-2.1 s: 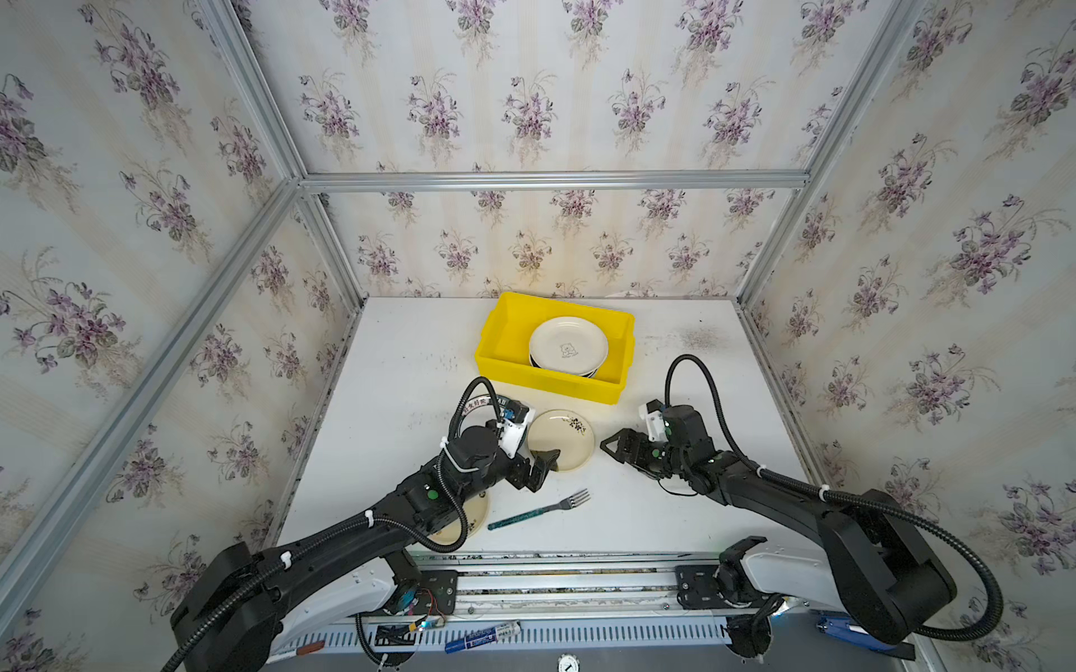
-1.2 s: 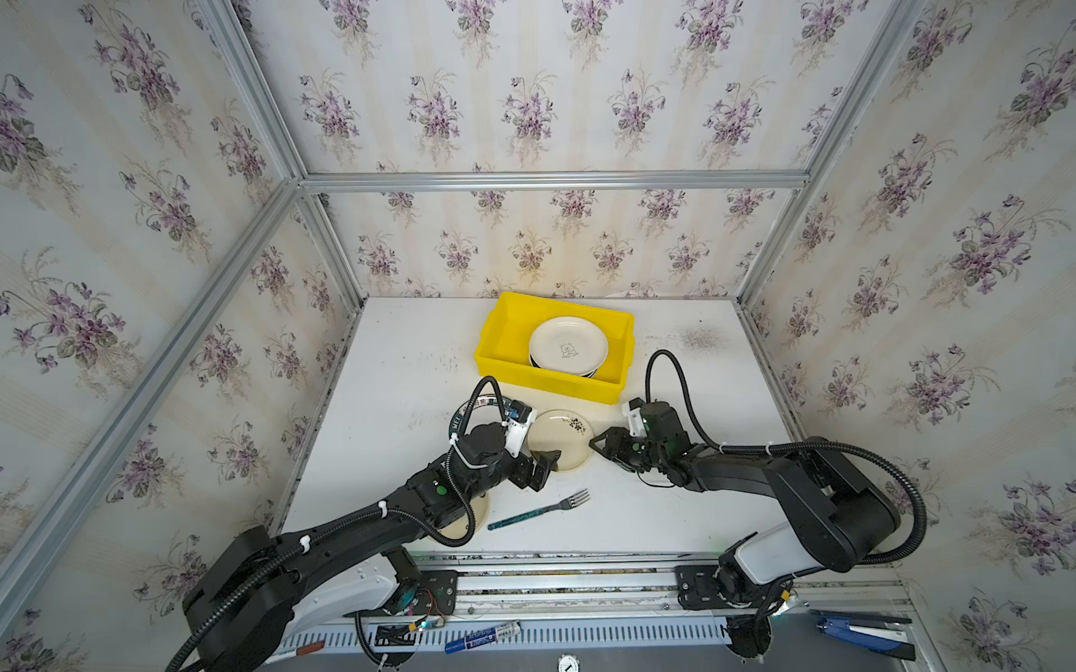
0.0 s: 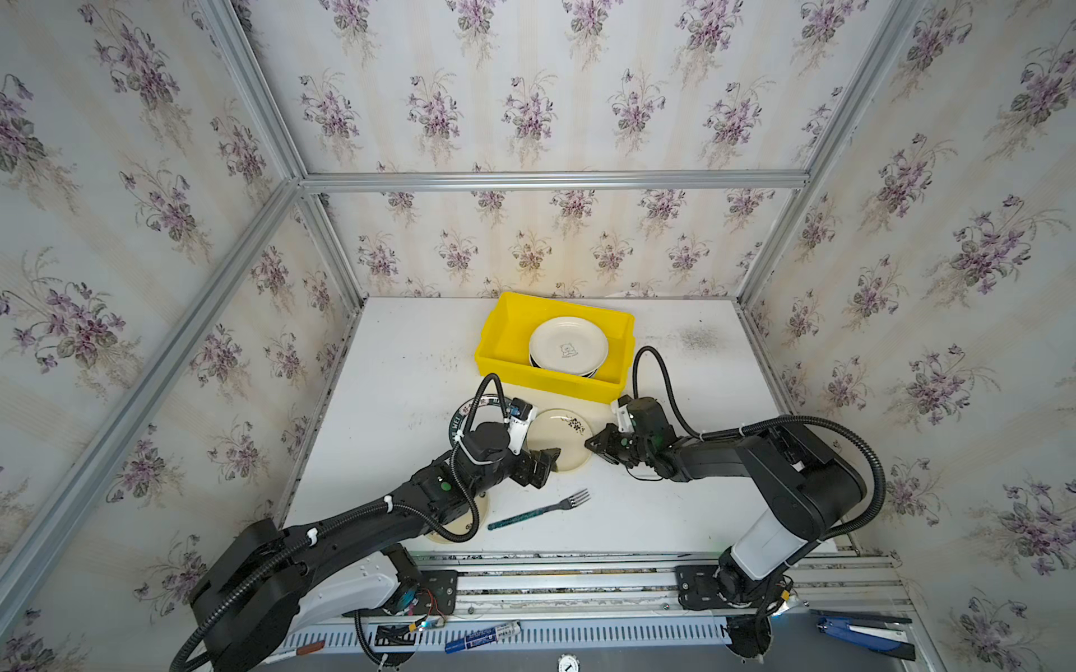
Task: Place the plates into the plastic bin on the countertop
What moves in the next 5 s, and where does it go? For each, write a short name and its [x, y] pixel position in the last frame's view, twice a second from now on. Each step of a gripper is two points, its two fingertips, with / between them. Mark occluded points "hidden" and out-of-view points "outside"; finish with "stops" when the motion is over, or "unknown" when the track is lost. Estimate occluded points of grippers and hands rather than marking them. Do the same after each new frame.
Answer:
cream plate with dark green patch: [560, 440] [568, 440] [593, 443] [614, 435] [619, 415] [605, 382] [591, 349] [578, 346] stops
robot's left gripper: [523, 430]/[559, 451] [525, 431]/[561, 452] [525, 432]/[561, 453] [524, 431]/[560, 452] [523, 430]/[559, 450] [520, 428]/[557, 448] [519, 429]/[555, 449] [518, 431]/[555, 450] [518, 428]/[555, 448] [513, 427]/[552, 444] [490, 423]/[532, 435]
robot's right gripper: [585, 445]/[587, 446] [595, 443]/[598, 445] [620, 446]/[623, 446] [643, 437]/[647, 437] [651, 415]/[654, 416] [635, 370]/[638, 371] [616, 343]/[619, 344] [605, 341]/[610, 343] [598, 335]/[632, 342] [632, 370]/[669, 378] [630, 393]/[668, 397]

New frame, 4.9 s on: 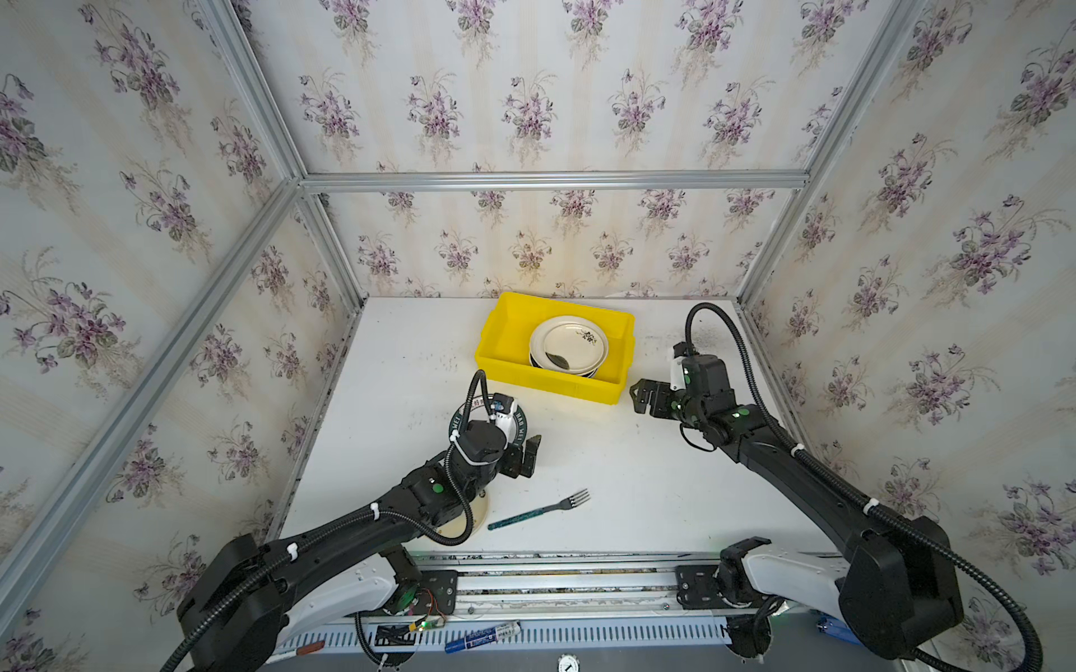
robot's left gripper: [498, 423]/[539, 438] [463, 421]/[506, 424] [445, 434]/[483, 424] [435, 443]/[471, 428] [451, 442]/[472, 430] [462, 439]/[472, 433] [466, 439]/[471, 436] stops
robot's right gripper: [631, 390]/[669, 395] [624, 412]/[660, 416] [624, 416]/[655, 424] [626, 412]/[653, 419] [625, 420]/[651, 431] [628, 420]/[654, 431] [630, 423]/[656, 435] [630, 423]/[656, 437] stops

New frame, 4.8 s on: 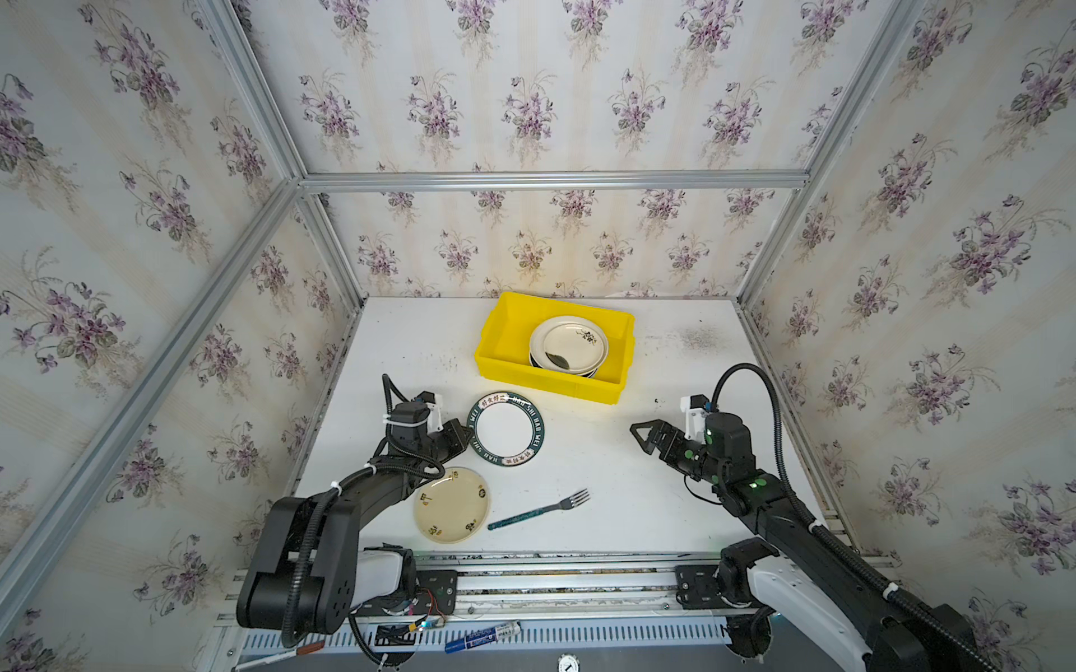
white plate with green lettered rim: [506, 428] [506, 430] [509, 420] [520, 404] [538, 370] [553, 346] [564, 343] stops
robot's left gripper: [471, 433]/[473, 432] [472, 435]/[474, 434] [471, 426]/[473, 425] [482, 409]/[484, 408] [498, 377]/[500, 376] [524, 329]/[526, 328] [538, 330]/[540, 330] [532, 329]/[563, 323] [481, 362]/[522, 357] [421, 452]/[465, 437] [406, 492]/[448, 471]
robot's right gripper: [631, 428]/[656, 443] [632, 432]/[656, 448] [630, 431]/[654, 447] [631, 427]/[654, 440] [634, 431]/[656, 444] [642, 439]/[667, 449] [647, 450]/[672, 461] [646, 452]/[672, 463] [643, 450]/[669, 459] [629, 445]/[656, 449] [623, 443]/[648, 445]

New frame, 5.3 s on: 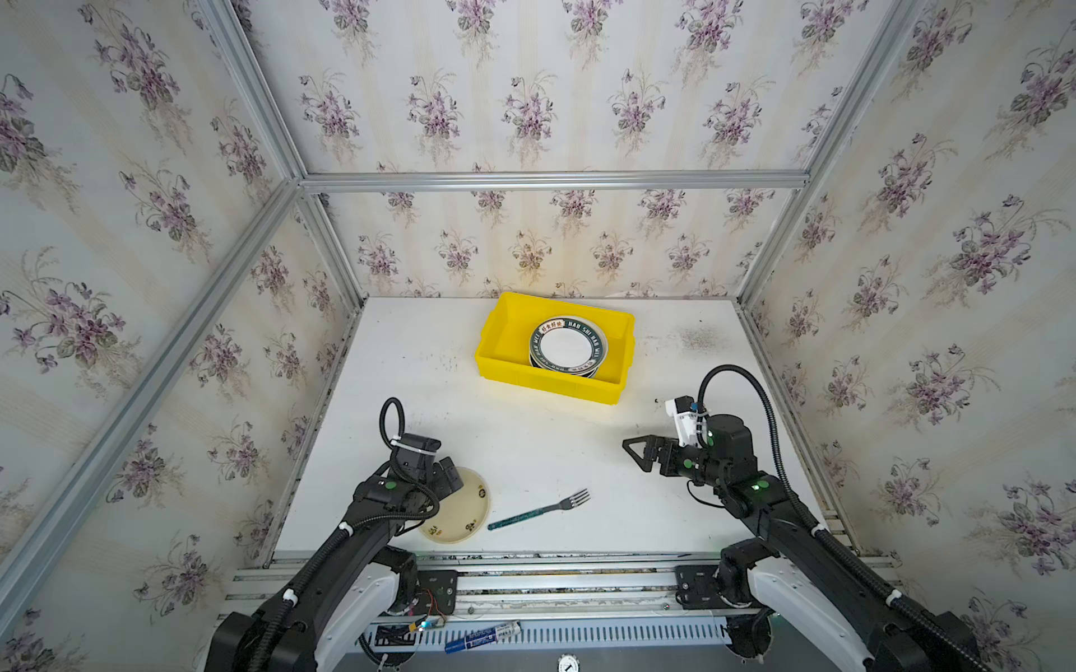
tan plate with small motifs: [451, 504] [462, 502] [466, 502] [466, 501] [469, 500] [473, 498] [478, 496] [480, 496] [483, 494] [488, 482] [494, 477]
robot's left gripper: [415, 500]/[455, 477] [431, 487]/[467, 464] [435, 484]/[471, 463] [431, 493]/[467, 470] [435, 493]/[458, 478] [438, 491]/[459, 478] [445, 484]/[462, 474] [449, 481]/[464, 472] [451, 481]/[465, 474] stops

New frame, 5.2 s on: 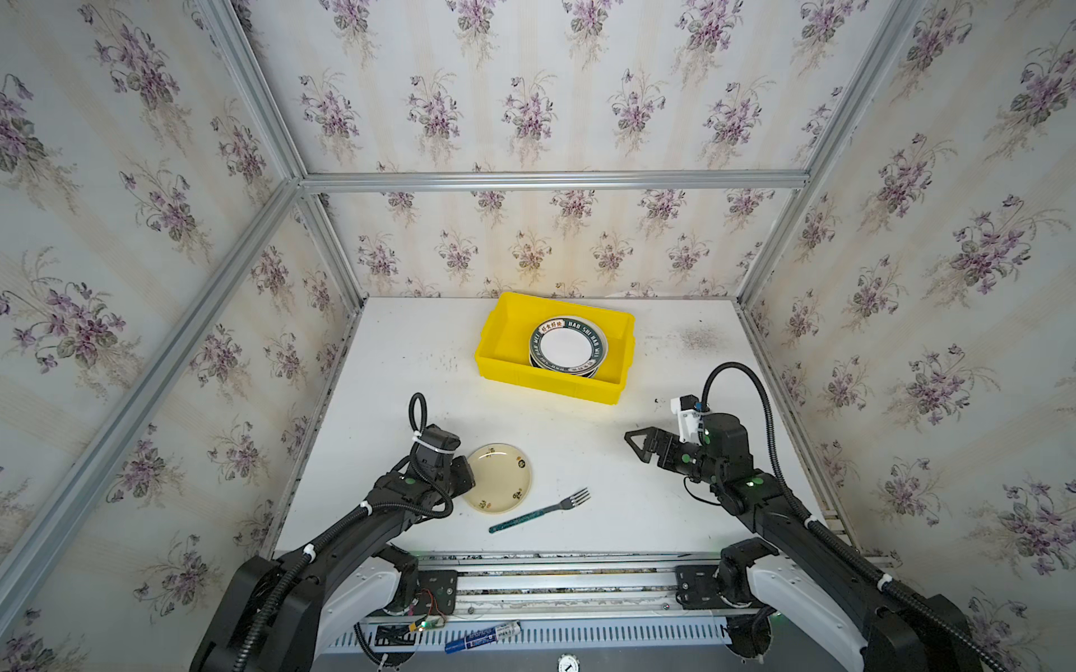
tan plate with small motifs: [496, 477] [502, 469] [504, 454] [513, 432] [534, 397] [553, 361] [565, 340] stops
robot's left gripper: [462, 479]/[470, 476] [471, 476]/[474, 474] [473, 460]/[475, 459] [481, 434]/[483, 433] [500, 395]/[503, 394] [524, 353]/[526, 352] [539, 334]/[542, 334] [534, 335]/[541, 333] [514, 330]/[552, 322] [452, 359]/[496, 352] [386, 398]/[433, 388]
robot's right gripper: [626, 436]/[652, 444] [627, 436]/[653, 445] [627, 435]/[653, 445] [631, 434]/[655, 444] [637, 438]/[661, 447] [644, 443]/[672, 450] [648, 450]/[679, 458] [648, 453]/[679, 462] [650, 452]/[682, 462] [665, 437]/[701, 448] [674, 413]/[715, 422]

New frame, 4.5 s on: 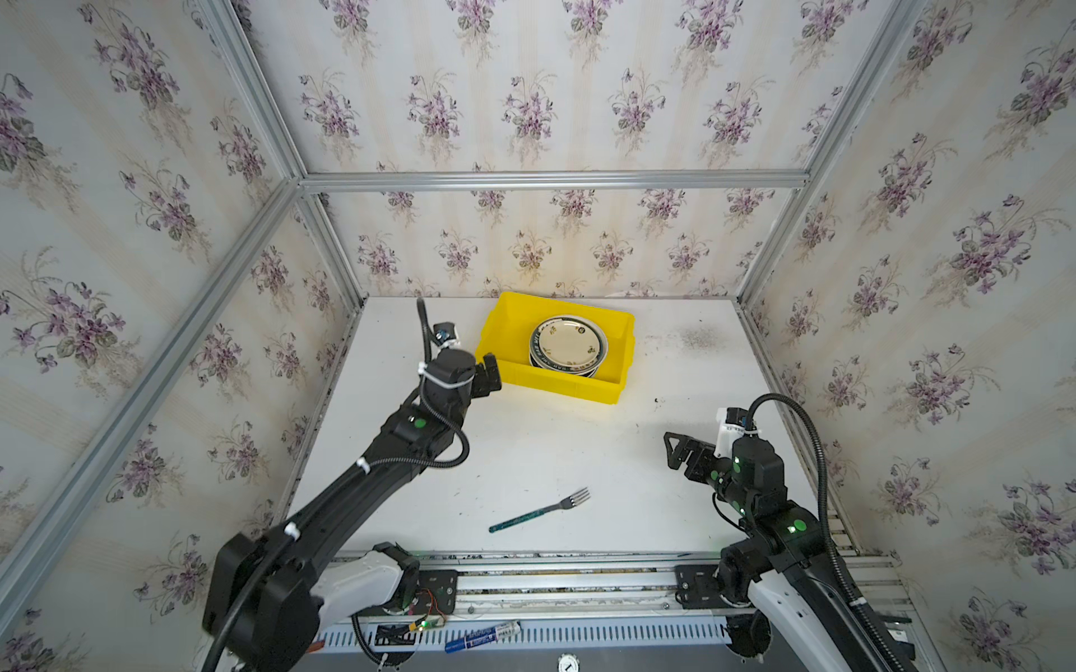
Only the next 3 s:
robot's left gripper: [445, 362]/[490, 355] [384, 400]/[430, 390] [386, 396]/[431, 388] [396, 389]/[440, 385] stops
robot's right gripper: [666, 435]/[703, 446] [675, 412]/[717, 421] [695, 419]/[737, 432] [702, 411]/[748, 425] [703, 410]/[747, 427] [689, 394]/[734, 402] [677, 384]/[720, 387]

